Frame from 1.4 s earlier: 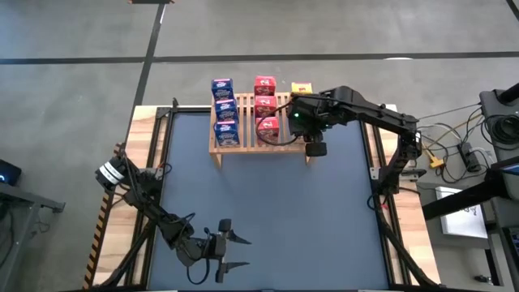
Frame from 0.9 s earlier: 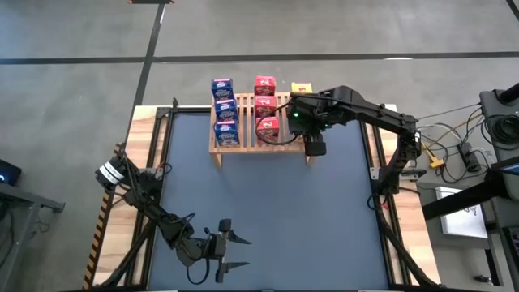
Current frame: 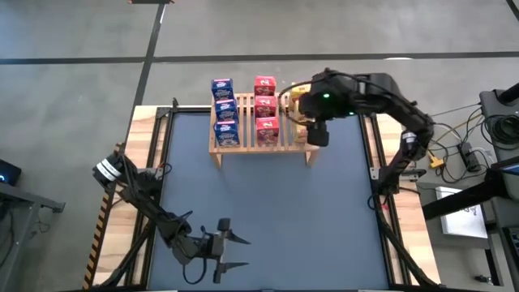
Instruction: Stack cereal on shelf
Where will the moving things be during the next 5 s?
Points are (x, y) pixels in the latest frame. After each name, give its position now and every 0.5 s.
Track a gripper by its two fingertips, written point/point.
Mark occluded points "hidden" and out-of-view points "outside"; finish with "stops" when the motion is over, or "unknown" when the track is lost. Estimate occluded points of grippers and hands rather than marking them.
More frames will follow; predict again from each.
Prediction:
robot's left gripper: (250, 245)/(248, 263) (234, 234)/(232, 254) (216, 181)/(217, 199) (204, 164)/(204, 178) (199, 162)/(199, 175) (200, 161)/(202, 173) (202, 168)/(203, 170) stops
robot's right gripper: (300, 124)/(301, 110) (309, 154)/(307, 140) (322, 170)/(320, 157) (325, 183)/(323, 171) (328, 180)/(328, 170) (331, 164)/(332, 161) (328, 159)/(328, 159) stops

